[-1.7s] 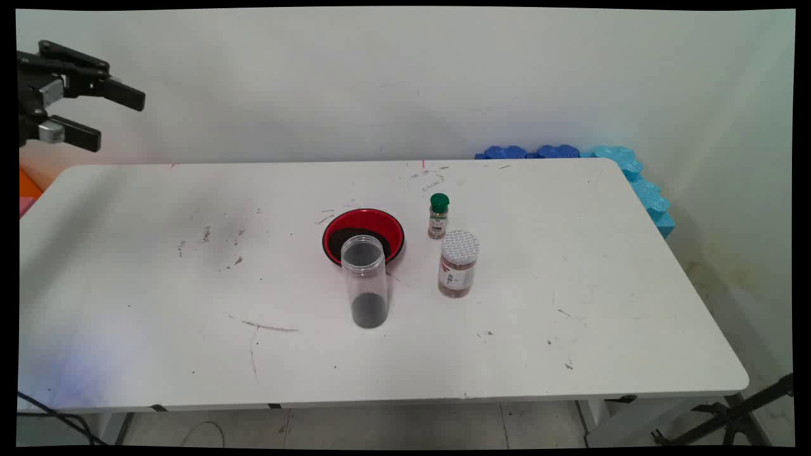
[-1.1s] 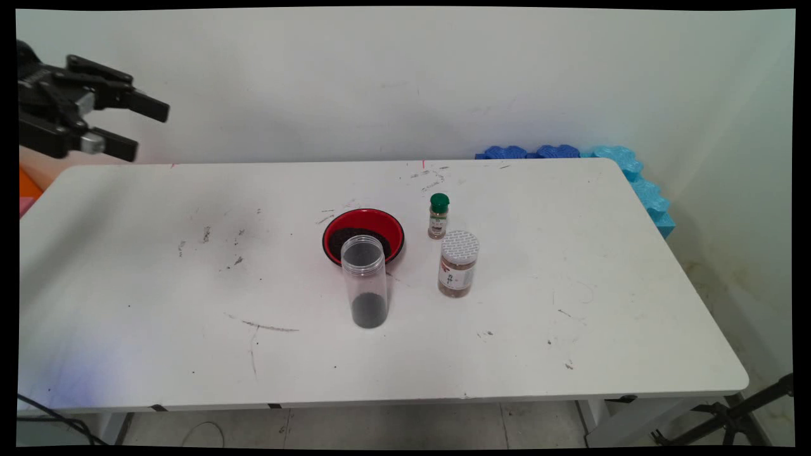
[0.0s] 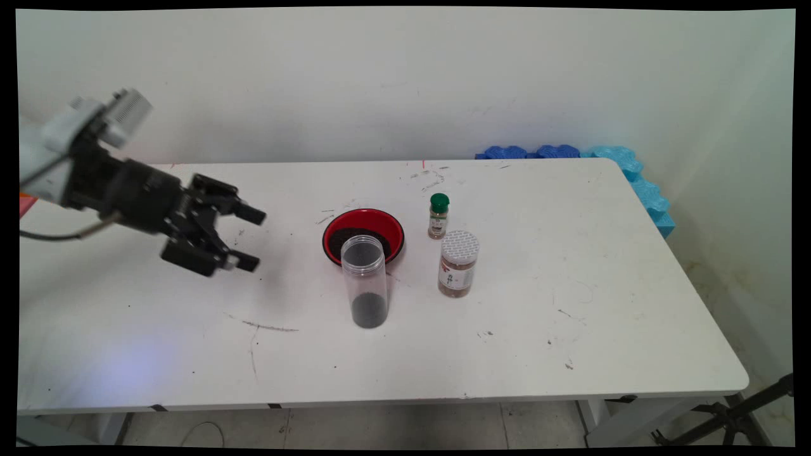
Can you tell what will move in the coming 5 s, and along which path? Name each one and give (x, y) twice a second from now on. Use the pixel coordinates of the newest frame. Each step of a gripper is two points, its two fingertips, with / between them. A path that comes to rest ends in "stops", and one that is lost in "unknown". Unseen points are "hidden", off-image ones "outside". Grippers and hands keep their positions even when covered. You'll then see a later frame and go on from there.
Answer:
clear plastic jar: (366, 281) (366, 281) (366, 281) (368, 280) (371, 278) (367, 269) (361, 252) (354, 233) (349, 224) (349, 221) (358, 216)
black robot gripper: (257, 265)/(264, 219) (298, 278)/(301, 231) (339, 292)/(338, 242) (363, 295)/(360, 247) (378, 290)/(373, 248) (375, 280)/(372, 239) (368, 260)/(366, 227) (363, 233)/(358, 212) (360, 217)/(354, 203) (362, 206)/(354, 205) (368, 196)/(351, 210)

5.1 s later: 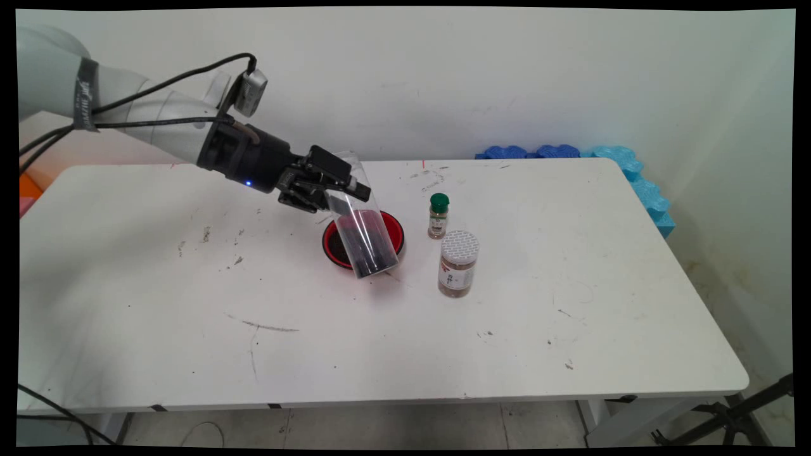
clear plastic jar: (359, 215) (369, 208) (380, 201) (388, 191) (396, 181) (405, 175) (413, 174) (417, 172) (418, 165) (419, 157) (419, 148)
black robot gripper: (369, 195)/(351, 210) (375, 184)/(355, 209) (381, 173)/(358, 208) (386, 162)/(369, 204) (391, 154)/(381, 198) (397, 152)/(392, 197) (404, 155)/(400, 200) (408, 157)/(405, 201) (408, 154)/(407, 195) (407, 150)/(409, 189) (407, 144)/(411, 182)

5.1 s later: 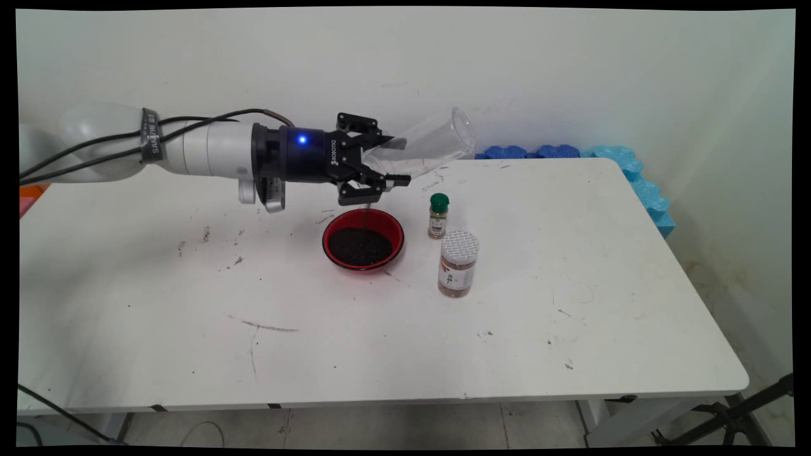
clear plastic jar: (419, 147) (419, 140) (419, 133) (417, 124) (415, 114) (413, 106) (416, 119) (411, 135) (402, 150) (391, 153) (378, 150)
black robot gripper: (407, 143)/(411, 181) (405, 138)/(412, 173) (405, 133)/(413, 167) (403, 124)/(412, 158) (401, 116)/(411, 148) (399, 108)/(410, 140) (402, 115)/(409, 156) (400, 117)/(400, 164) (396, 118)/(390, 166) (389, 118)/(379, 159) (379, 122)/(370, 149)

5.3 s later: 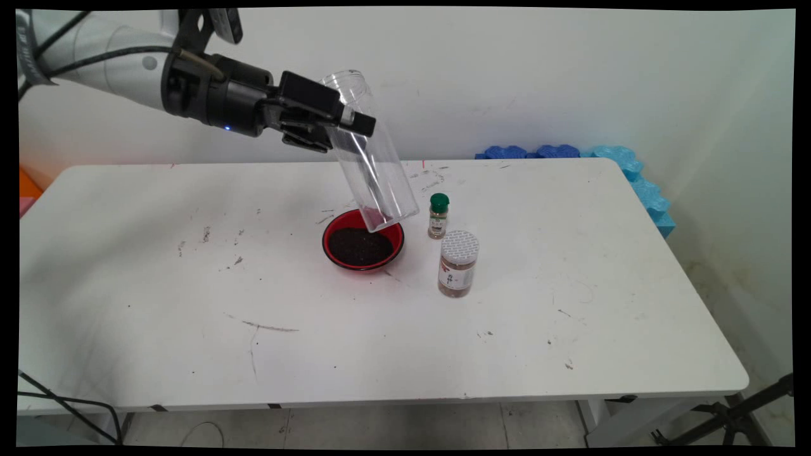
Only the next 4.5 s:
clear plastic jar: (371, 151) (360, 155) (350, 163) (347, 171) (350, 174) (354, 181) (359, 200) (366, 227) (372, 254) (378, 268)
black robot gripper: (374, 127)/(365, 144) (363, 146)/(362, 140) (354, 169)/(359, 142) (351, 189)/(360, 151) (357, 191)/(364, 154) (362, 195)/(367, 160) (367, 214)/(370, 179) (374, 240)/(374, 203) (381, 265)/(378, 227) (387, 278)/(382, 240)

